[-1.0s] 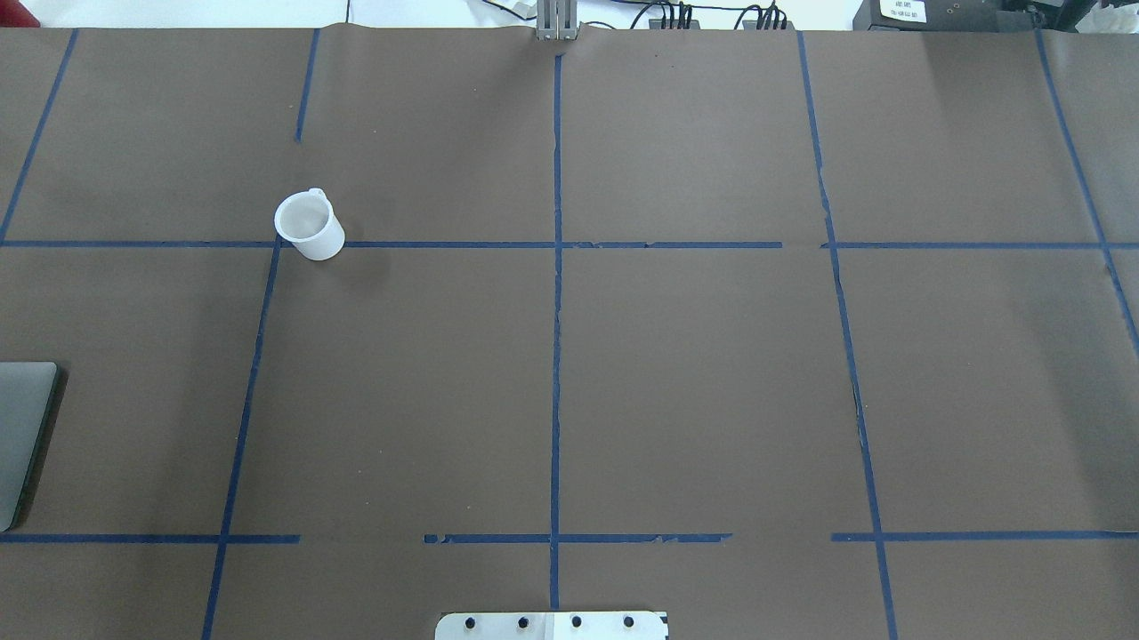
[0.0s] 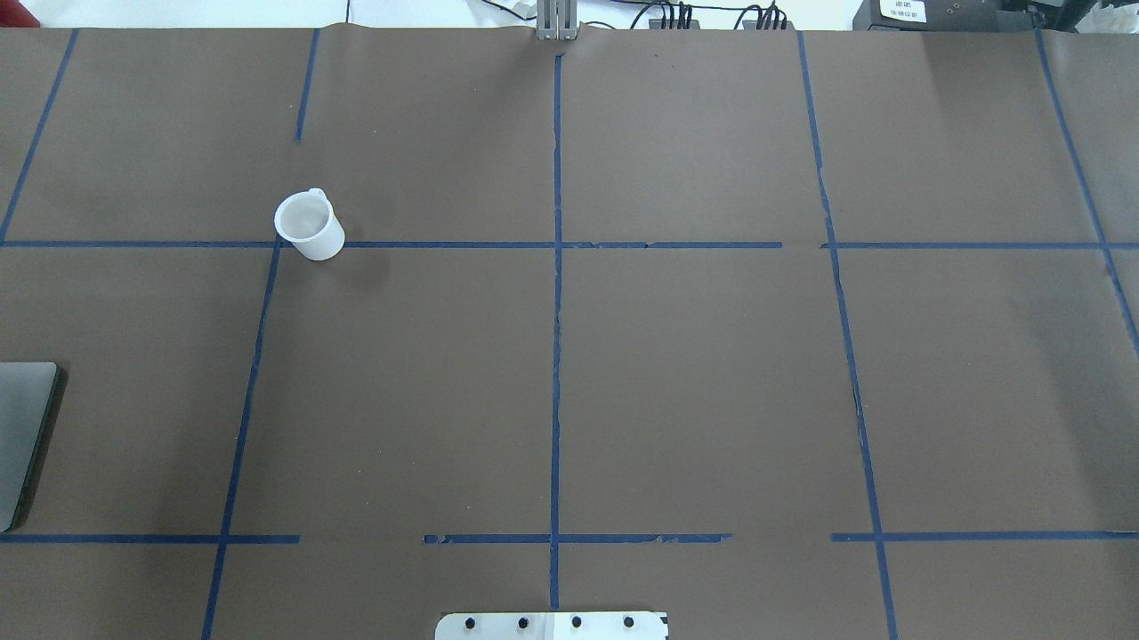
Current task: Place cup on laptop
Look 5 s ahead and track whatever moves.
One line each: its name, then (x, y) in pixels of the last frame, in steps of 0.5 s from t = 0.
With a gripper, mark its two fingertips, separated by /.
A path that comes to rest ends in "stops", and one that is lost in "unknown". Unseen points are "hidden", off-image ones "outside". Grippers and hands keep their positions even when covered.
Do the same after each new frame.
white cup: (310, 224) (310, 224) (310, 224) (310, 224) (310, 224) (310, 224) (263, 184) hidden hidden hidden hidden
robot's left gripper: outside outside/(16, 170) (146, 143)/(208, 143) (259, 169)/(316, 169) (287, 203)/(341, 206) (314, 208)/(334, 209) (283, 171)/(294, 172) (107, 146)/(119, 148) outside outside outside

